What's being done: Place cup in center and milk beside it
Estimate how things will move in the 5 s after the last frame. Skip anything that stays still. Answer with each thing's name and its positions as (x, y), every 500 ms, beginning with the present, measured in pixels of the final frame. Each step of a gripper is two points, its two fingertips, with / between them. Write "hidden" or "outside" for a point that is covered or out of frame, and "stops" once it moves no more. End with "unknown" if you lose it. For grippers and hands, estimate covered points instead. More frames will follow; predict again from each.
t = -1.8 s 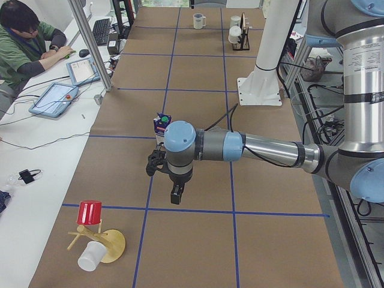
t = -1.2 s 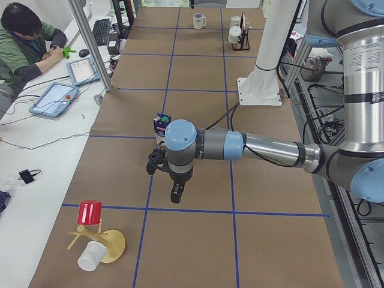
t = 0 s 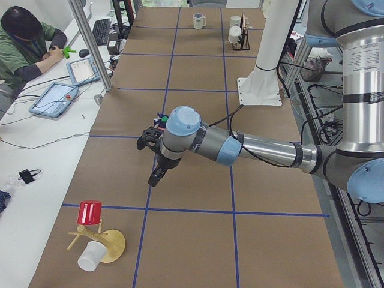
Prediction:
white mug: (199, 21) (199, 21) (199, 21) (199, 21) (196, 21) (192, 21) (186, 25) (184, 45) (184, 62) (188, 72) (191, 83)
robot's right gripper: (188, 4)/outside (189, 9)/(187, 3) (198, 18)/(196, 12) (201, 22)/(199, 17) (201, 22)/(200, 21) (191, 21)/(191, 21) (174, 26)/(174, 26) (175, 50)/(175, 49) (190, 71)/(190, 71) (193, 83)/(193, 82) (192, 86)/(192, 85)

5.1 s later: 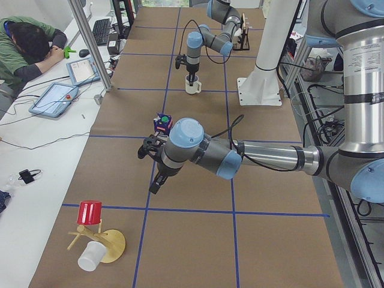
blue and white milk carton: (164, 130) (164, 130) (164, 130) (164, 130) (164, 130) (164, 130) (165, 128) (166, 126) (167, 123) (174, 114) (182, 102)
robot's left gripper: (154, 190)/(166, 171) (154, 190)/(166, 171) (153, 182)/(166, 164) (143, 151)/(158, 137) (146, 121)/(157, 107) (155, 116)/(163, 105) (157, 123)/(165, 112) (162, 126)/(168, 117) (164, 121)/(168, 115) (166, 105)/(169, 99) (181, 86)/(182, 81)
robot's right gripper: (191, 86)/(191, 85) (183, 80)/(185, 73) (164, 53)/(165, 46) (161, 28)/(160, 20) (173, 10)/(171, 3) (189, 3)/outside stops

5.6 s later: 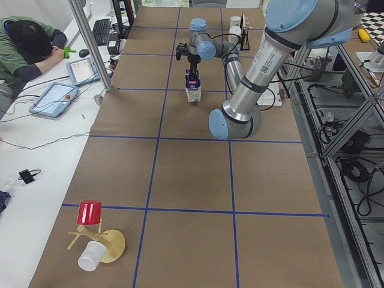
robot's left gripper: (192, 81)/(192, 76) (189, 83)/(189, 76) (182, 81)/(186, 71) (161, 97)/(170, 87) (147, 150)/(158, 137) (154, 211)/(160, 191) (171, 214)/(175, 193) (176, 210)/(180, 189) (177, 211)/(181, 190) stops

